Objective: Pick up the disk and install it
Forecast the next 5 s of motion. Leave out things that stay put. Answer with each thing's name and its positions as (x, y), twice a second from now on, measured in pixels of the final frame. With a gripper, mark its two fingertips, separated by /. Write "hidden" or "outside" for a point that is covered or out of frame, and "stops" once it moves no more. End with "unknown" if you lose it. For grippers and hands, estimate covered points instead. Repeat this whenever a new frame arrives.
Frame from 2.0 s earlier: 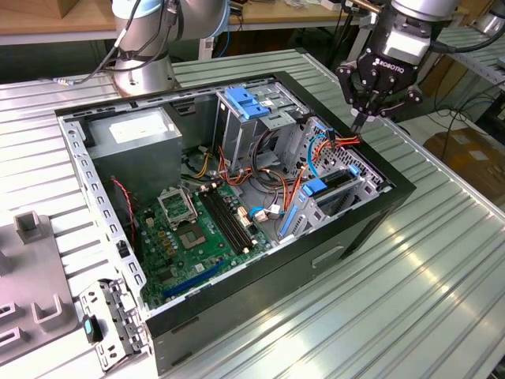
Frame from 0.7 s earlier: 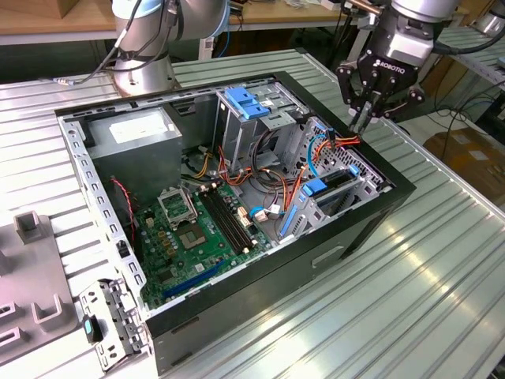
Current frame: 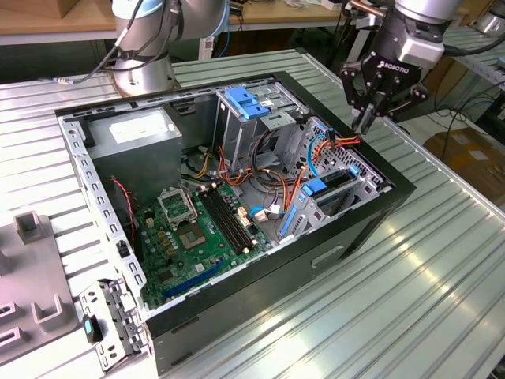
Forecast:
gripper: (356, 126)/(364, 129) (355, 129)/(363, 131) (355, 131)/(363, 133) (353, 133)/(365, 135) (353, 134)/(365, 136) (355, 136)/(365, 137) (361, 136)/(365, 136) (362, 135)/(365, 136) (362, 135)/(365, 136) (360, 136)/(363, 137) (356, 137)/(360, 138)

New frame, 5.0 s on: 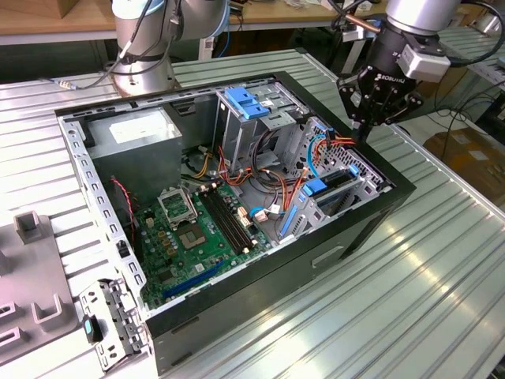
multicoloured SATA power cable: (336, 142) (334, 143) (333, 143) (333, 143) (332, 143) (331, 143) (331, 143) (330, 143) (328, 144) stops
gripper: (356, 137)/(360, 138) (354, 138)/(358, 139) (353, 139)/(357, 139) (353, 139)/(357, 140) (352, 139)/(356, 140) (352, 139)/(355, 141) (349, 140)/(353, 142) (348, 140)/(352, 142) (347, 140)/(350, 142) (343, 142)/(347, 144) (343, 142)/(346, 144)

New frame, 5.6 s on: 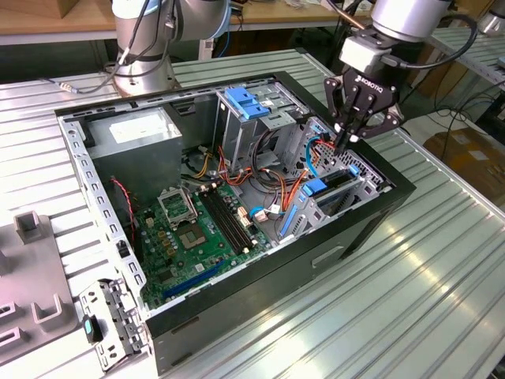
multicoloured SATA power cable: (324, 145) (324, 146) (324, 147) (324, 148) (324, 149) (325, 152) (326, 154) stops
gripper: (340, 145)/(344, 147) (340, 147)/(343, 149) (342, 150)/(345, 152) (341, 151)/(344, 153) (341, 154)/(344, 156) (342, 158)/(345, 160) (343, 160)/(346, 163) (343, 162)/(346, 164) stops

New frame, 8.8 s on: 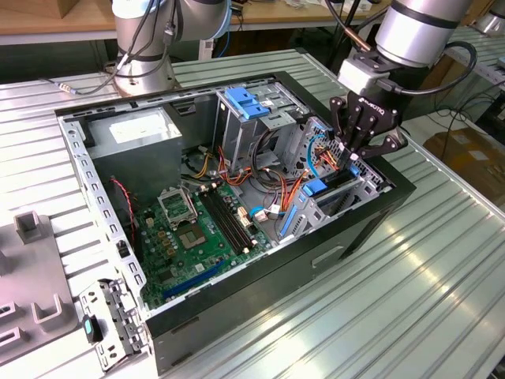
gripper: (345, 164)/(345, 164) (345, 164)/(345, 164) (345, 164)/(345, 164) (341, 165)/(341, 165) (337, 167)/(337, 167) (338, 164)/(339, 164) (343, 154)/(343, 154) (344, 150)/(345, 150) (343, 147)/(343, 147) (338, 142)/(338, 142) (338, 142)/(338, 142)

